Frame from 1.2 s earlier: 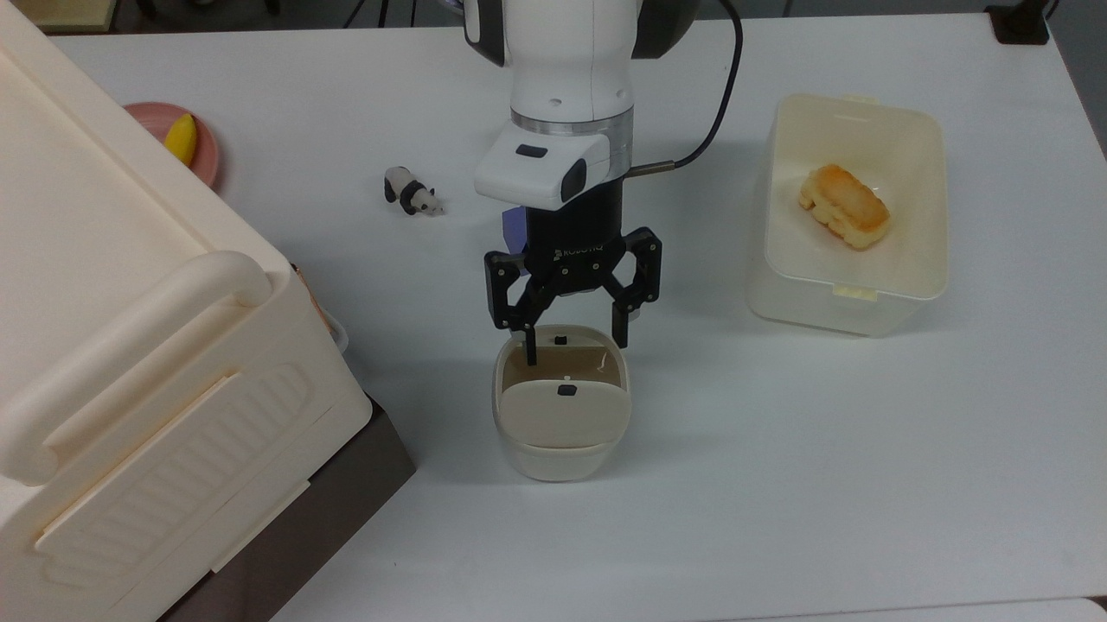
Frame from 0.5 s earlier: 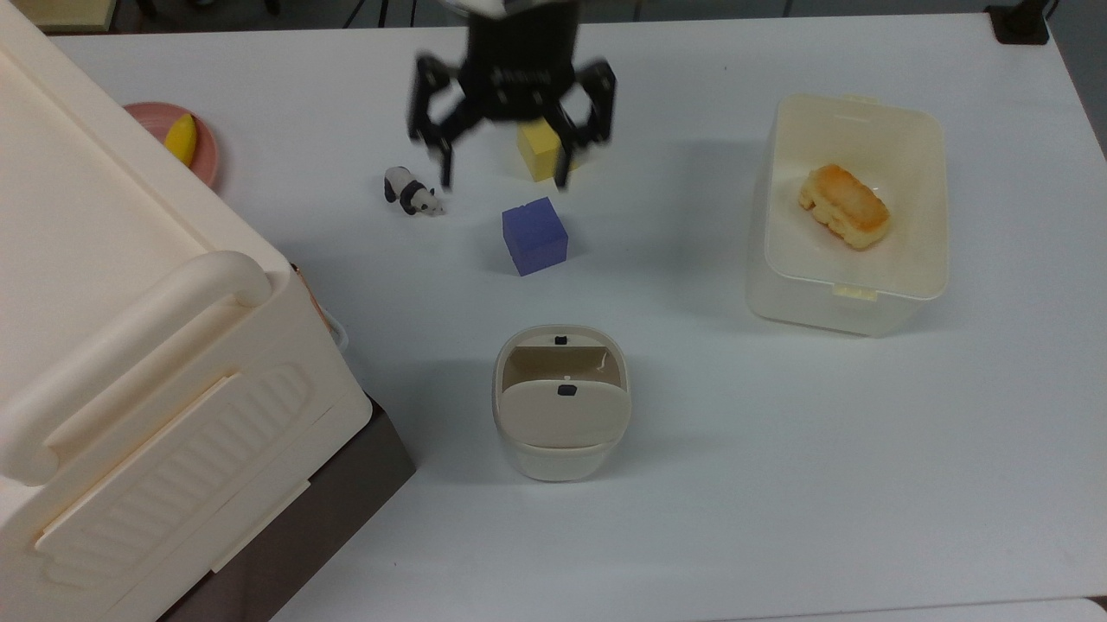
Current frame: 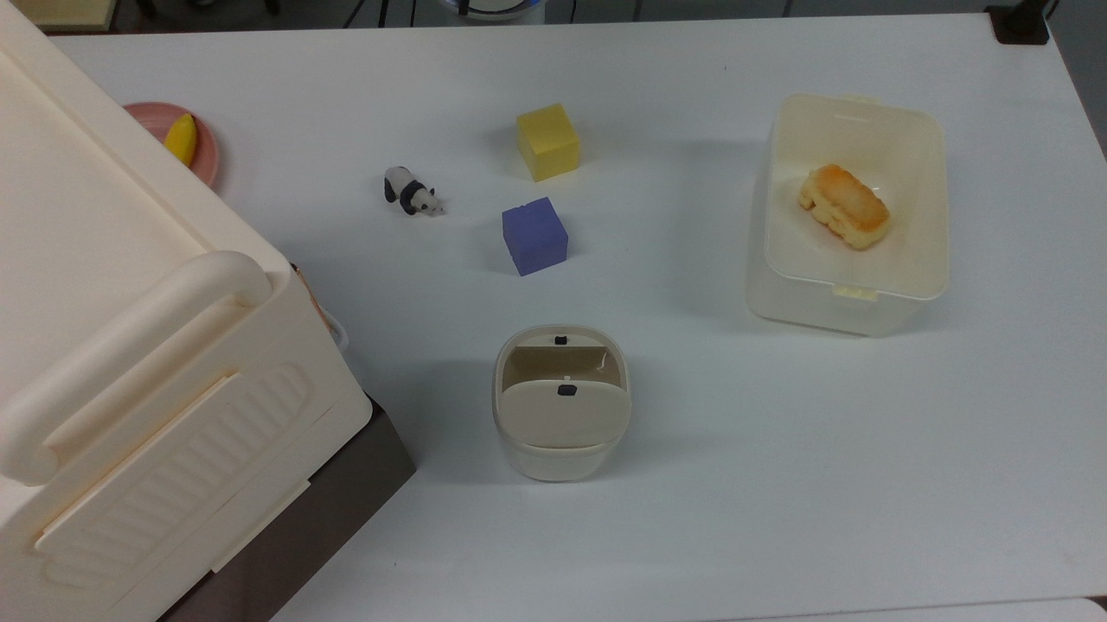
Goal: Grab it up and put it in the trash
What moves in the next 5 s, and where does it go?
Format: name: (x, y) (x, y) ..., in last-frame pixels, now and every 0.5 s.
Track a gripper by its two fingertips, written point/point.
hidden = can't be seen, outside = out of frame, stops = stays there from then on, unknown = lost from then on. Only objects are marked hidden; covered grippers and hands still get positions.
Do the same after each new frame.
gripper: outside/(460, 12) outside/(467, 18) (401, 20)/(501, 35) (405, 25)/(494, 39) (434, 41)/(450, 44) (436, 42)/(454, 44) (407, 32)/(480, 43) (431, 41)/(456, 45) (394, 24)/(493, 38) stops

